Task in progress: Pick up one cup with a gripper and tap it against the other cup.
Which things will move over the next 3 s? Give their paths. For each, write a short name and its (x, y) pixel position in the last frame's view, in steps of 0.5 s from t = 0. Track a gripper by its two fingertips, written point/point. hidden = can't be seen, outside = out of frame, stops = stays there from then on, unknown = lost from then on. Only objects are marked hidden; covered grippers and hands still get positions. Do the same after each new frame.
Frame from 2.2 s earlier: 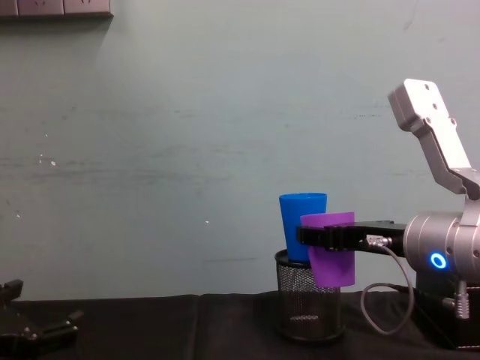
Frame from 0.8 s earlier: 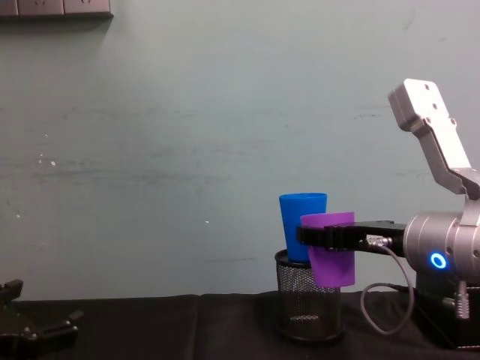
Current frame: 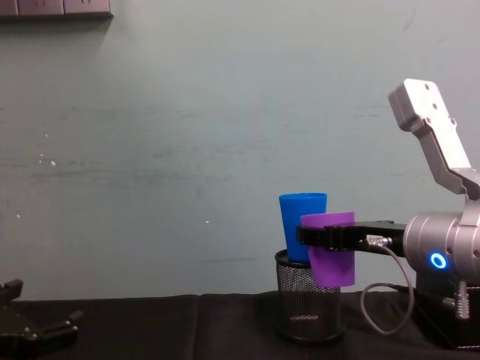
purple plastic cup: (330, 249) (335, 274) (344, 316) (339, 347) (352, 352) stops
robot's right gripper: (304, 238)/(339, 233) (304, 263)/(341, 253) (316, 308)/(356, 291) outside/(349, 343) (316, 279)/(371, 265) (426, 268)/outside (432, 274)/outside

